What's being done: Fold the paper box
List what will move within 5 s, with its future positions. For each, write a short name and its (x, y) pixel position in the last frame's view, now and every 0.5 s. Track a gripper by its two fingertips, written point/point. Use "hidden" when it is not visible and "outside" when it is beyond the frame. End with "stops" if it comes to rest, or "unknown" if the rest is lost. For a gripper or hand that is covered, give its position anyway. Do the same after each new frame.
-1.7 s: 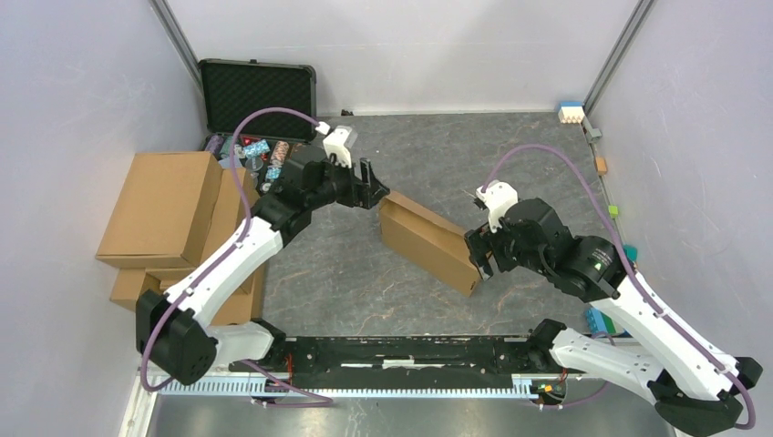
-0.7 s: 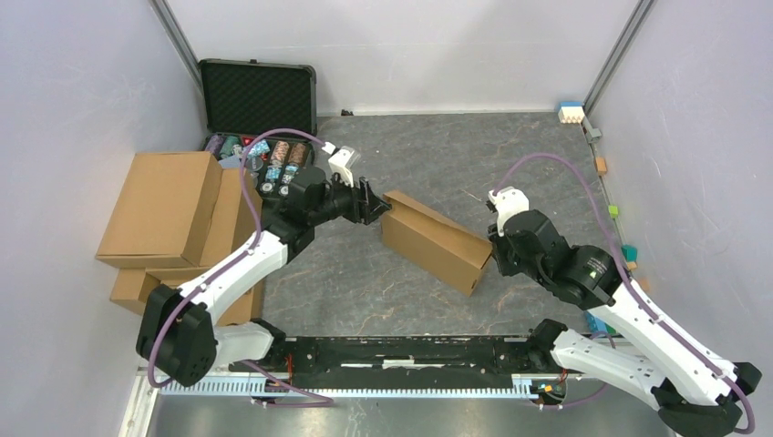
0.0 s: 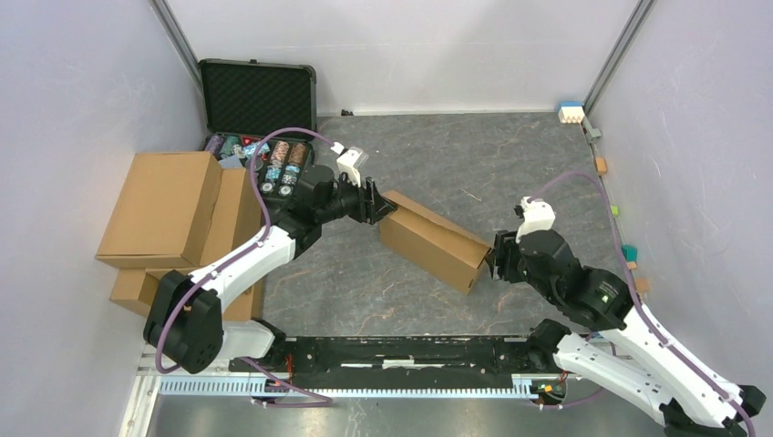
robot's right gripper: (487, 256)/(508, 253) (485, 247)/(502, 247) (489, 243)/(496, 243) (487, 243)/(493, 243) (489, 249)/(491, 250) (493, 254)/(494, 254) (494, 259)/(495, 260) (496, 255)/(497, 256) (498, 259)/(498, 259) (499, 255)/(499, 255) (490, 247)/(504, 252)

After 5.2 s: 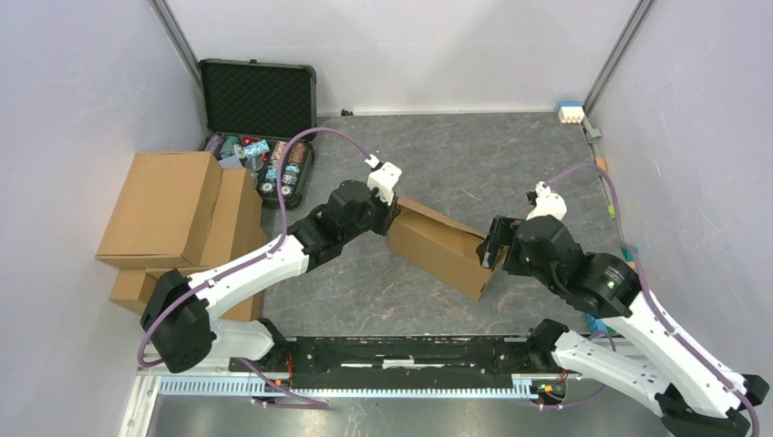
robot's left gripper: (394, 207)/(398, 209) (394, 208)/(398, 210) (393, 209)/(397, 211) (376, 213)/(393, 223) (379, 198)/(379, 198) (391, 205)/(391, 205) (389, 197)/(389, 197) (400, 197)/(400, 197) (399, 196)/(399, 196) (378, 211)/(378, 211) (356, 268)/(356, 268)
robot's right gripper: (480, 248)/(516, 252) (475, 235)/(504, 225) (474, 248)/(478, 246) (462, 251)/(470, 247) (461, 250)/(471, 246) (463, 249)/(473, 245) (466, 248)/(477, 244) (481, 234)/(486, 233) (492, 250)/(492, 250) (464, 256)/(464, 256) (459, 309)/(459, 309)

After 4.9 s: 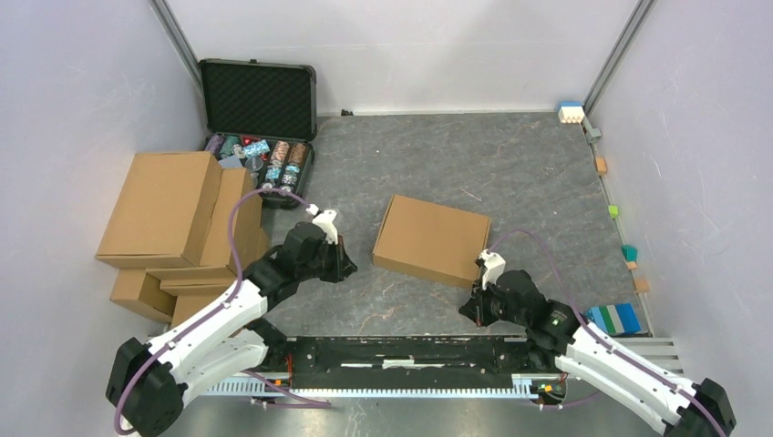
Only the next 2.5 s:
brown cardboard box: (431, 240) (431, 234) (434, 222) stops
robot's left gripper: (356, 267)/(356, 267) (361, 260)/(361, 260) (323, 216)/(340, 214) (279, 222)/(309, 219) (276, 218)/(304, 216) (275, 205)/(305, 203)
robot's right gripper: (460, 310)/(460, 310) (464, 278)/(464, 278) (488, 218)/(523, 217) (526, 212)/(563, 218) (524, 210)/(560, 213) (523, 209)/(559, 212)

